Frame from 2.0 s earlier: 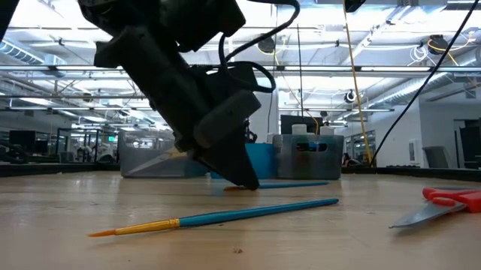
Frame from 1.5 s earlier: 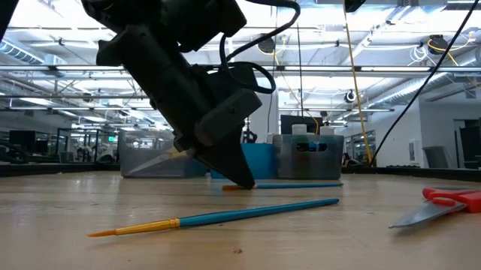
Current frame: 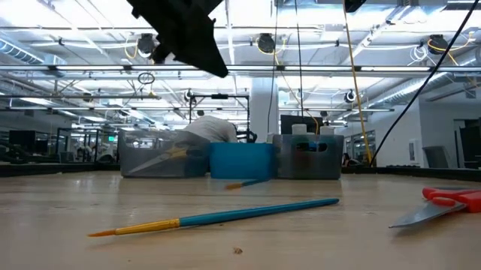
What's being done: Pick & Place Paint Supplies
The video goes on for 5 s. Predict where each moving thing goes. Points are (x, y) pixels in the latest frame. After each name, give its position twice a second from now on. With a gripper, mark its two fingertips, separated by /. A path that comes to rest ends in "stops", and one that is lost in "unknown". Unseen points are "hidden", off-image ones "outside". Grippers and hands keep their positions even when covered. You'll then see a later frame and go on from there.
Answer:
small blue paintbrush: (249, 183) (249, 183) (250, 183) (269, 183) (266, 155) (242, 107) (228, 88) (231, 114) hidden hidden hidden
robot's left gripper: (227, 74)/(228, 74) (241, 156)/(252, 153) (232, 195)/(245, 193) (221, 204)/(222, 204) (235, 156)/(235, 156) (229, 73)/(229, 73) (213, 108)/(213, 108) (220, 130)/(220, 130) (216, 129)/(228, 126) (239, 86)/(248, 66) (205, 68)/(199, 19)

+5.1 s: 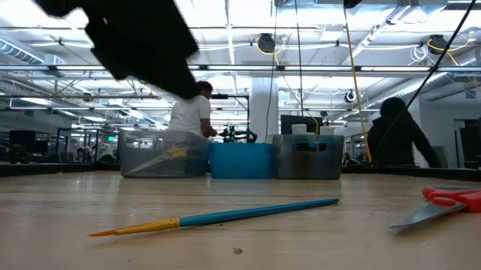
blue paintbrush with pointed tip: (214, 218) (214, 218) (216, 219) (225, 220) (240, 215) (224, 172) (240, 69) (240, 97) (238, 130) (239, 137) hidden
robot's left gripper: (208, 91)/(208, 52) (163, 195)/(163, 204) (137, 208)/(131, 215) outside outside (165, 147)/(165, 147) (213, 51)/(213, 51) (221, 99)/(221, 99) (225, 131)/(226, 131) (222, 133)/(229, 130) (225, 117)/(238, 108)

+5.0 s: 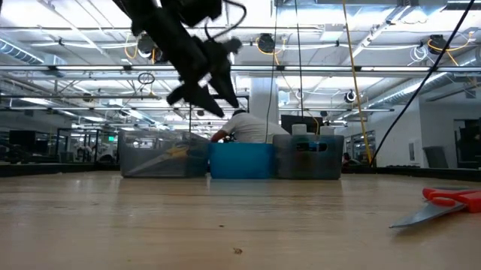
red-handled scissors: (448, 204) (448, 204) (448, 204) (448, 204) (446, 204) (441, 203) (440, 202) (327, 106) (277, 143) (257, 185) (258, 185)
robot's left gripper: (225, 117)/(238, 108) (211, 15)/outside (196, 38)/(201, 20) (164, 52)/(167, 31) (163, 58)/(166, 37) (163, 58)/(166, 38) (163, 59)/(166, 38) (187, 43)/(191, 13) (288, 40)/(301, 5) (232, 119)/(247, 105) (237, 148)/(238, 154)
robot's right gripper: outside outside outside (474, 21)/(422, 33) outside/(442, 179) outside/(443, 212) (446, 217)/(434, 213) (341, 124)/(337, 120) (317, 96)/(316, 95) (332, 112)/(323, 108) (330, 107)/(320, 103)

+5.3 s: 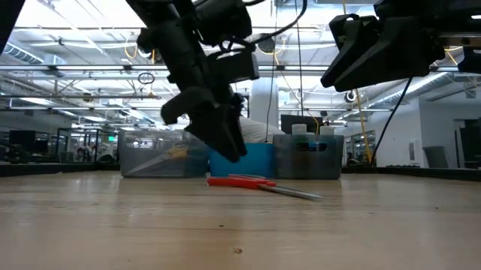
red-handled scissors: (258, 185) (277, 184) (297, 185) (265, 186) (257, 186) (257, 186) (256, 185) (250, 191) (188, 192) (150, 192) (149, 192)
robot's left gripper: (246, 153)/(239, 160) (243, 196)/(236, 202) (254, 197)/(254, 198) (265, 153)/(262, 163) (242, 171)/(237, 179) (287, 170)/(283, 176) (269, 156)/(277, 154) (265, 195)/(265, 195) (216, 181)/(213, 182) (260, 120)/(264, 119) (233, 173)/(253, 170)
robot's right gripper: (329, 106)/(319, 102) (328, 104)/(318, 100) (329, 104)/(319, 100) (339, 105)/(326, 102) (334, 106)/(323, 105) (315, 119)/(309, 119) stops

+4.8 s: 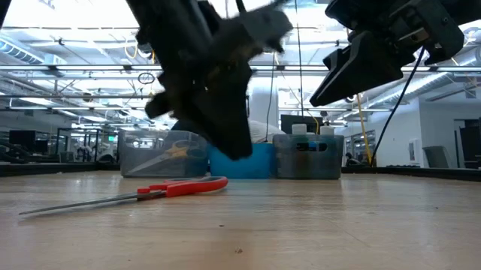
red-handled scissors: (150, 192) (147, 191) (149, 189) (152, 188) (153, 186) (149, 187) (151, 167) (169, 86) (167, 94) (167, 128) (169, 145)
robot's left gripper: (245, 155)/(254, 153) (230, 176)/(253, 172) (229, 180)/(247, 175) (219, 167)/(229, 165) (203, 194)/(210, 196) (192, 213)/(197, 215) (198, 180)/(200, 181) (203, 51)/(205, 51) (195, 95)/(197, 95) (194, 115)/(195, 115) (197, 125)/(202, 124)

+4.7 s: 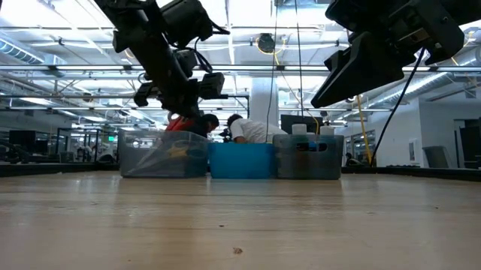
red-handled scissors: (166, 138) (171, 151) stops
robot's left gripper: (196, 117)/(198, 117) (193, 127)/(205, 126) (201, 70)/(212, 57) (160, 18)/outside (143, 60)/(135, 39) (136, 70)/(126, 50) (133, 69)/(121, 48) (137, 72)/(128, 56) (122, 42)/(107, 26) (110, 39)/(92, 22) (113, 60)/(100, 46)
robot's right gripper: (315, 120)/(310, 121) (315, 120)/(310, 121) (319, 110)/(313, 111) (369, 70)/(363, 74) (377, 70)/(369, 75) (372, 78)/(366, 84) (390, 43)/(380, 51) (377, 74)/(370, 79) (382, 76)/(374, 82) (383, 88)/(375, 92) (381, 86)/(373, 90)

